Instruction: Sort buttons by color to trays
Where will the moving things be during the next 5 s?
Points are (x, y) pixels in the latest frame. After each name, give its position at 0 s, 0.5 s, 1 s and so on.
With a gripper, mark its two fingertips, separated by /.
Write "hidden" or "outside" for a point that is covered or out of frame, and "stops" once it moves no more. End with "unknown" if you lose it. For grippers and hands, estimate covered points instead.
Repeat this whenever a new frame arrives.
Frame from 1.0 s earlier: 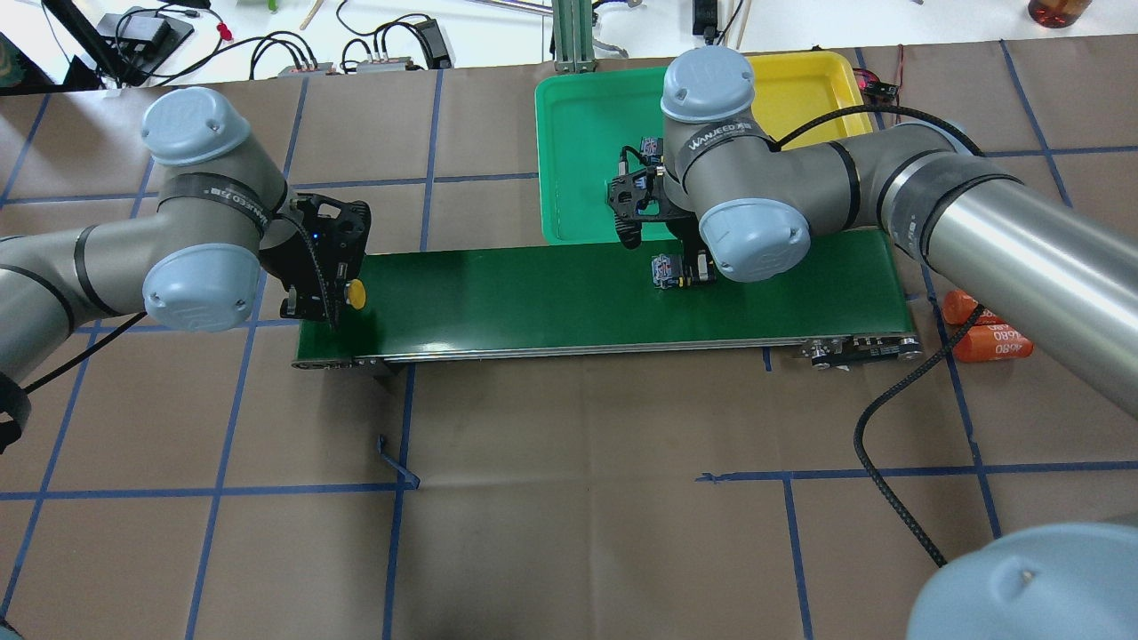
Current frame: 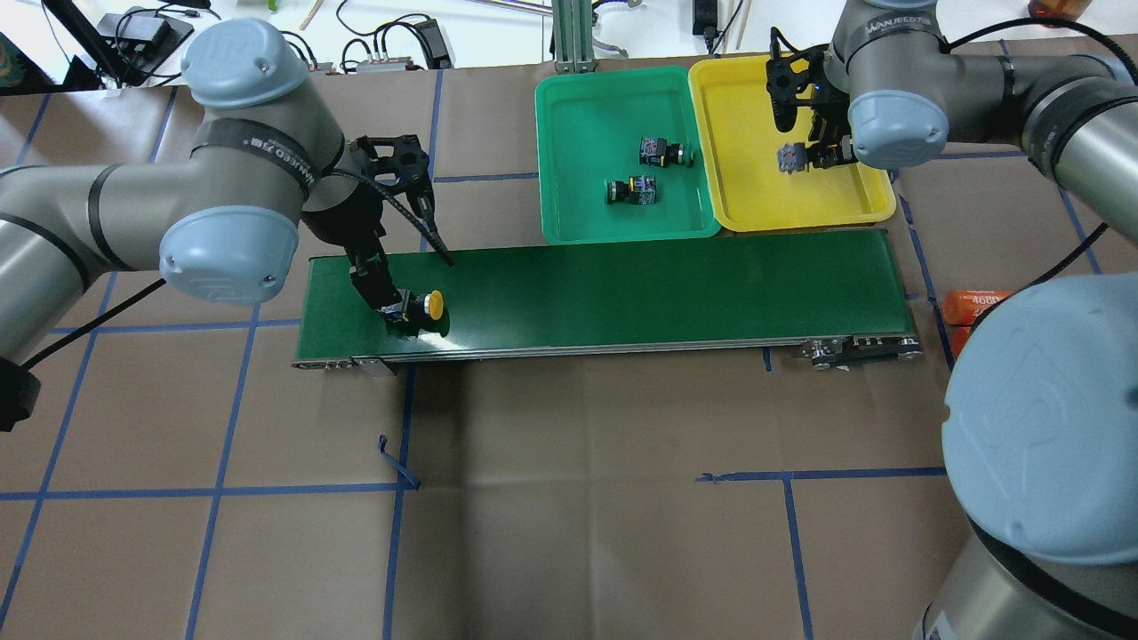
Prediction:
yellow push button with black body: (414, 309) (448, 305) (482, 303) (517, 300) (553, 298) (589, 297) (621, 297) hidden (713, 254) (746, 201) (792, 125)
robot's left gripper: (382, 242)/(397, 304) (376, 207)/(430, 260) (315, 193)/(401, 216) (292, 189)/(388, 184) (281, 193)/(378, 186) (266, 189)/(363, 179) stops
robot's right gripper: (821, 160)/(817, 136) (827, 170)/(820, 113) (794, 211)/(790, 153) (729, 245)/(723, 184) (662, 272)/(657, 210) (598, 300)/(598, 241) (618, 329)/(616, 271) (644, 315)/(643, 274) (681, 280)/(681, 254) (754, 214)/(751, 187) (792, 142)/(784, 118)

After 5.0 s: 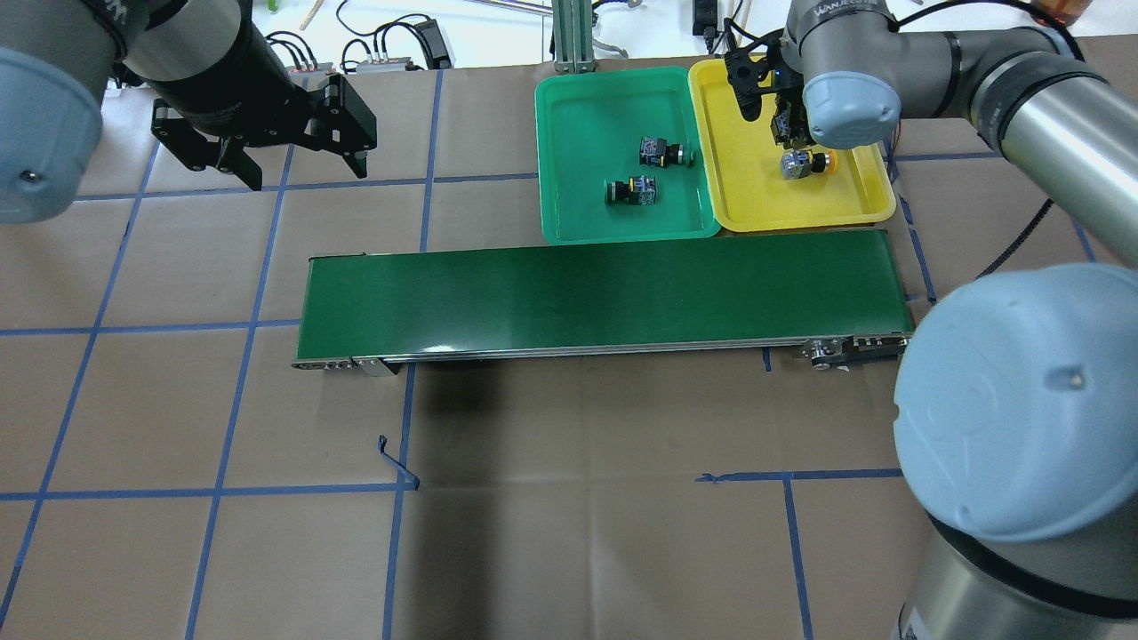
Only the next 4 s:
yellow push button with black body: (793, 123) (777, 124) (765, 124) stops
robot's right gripper: (792, 142)/(783, 117) (791, 139)/(775, 94) (805, 121)/(793, 64) (795, 120)/(831, 66) (763, 120)/(839, 96) (771, 147)/(859, 145) (788, 166)/(879, 169) stops

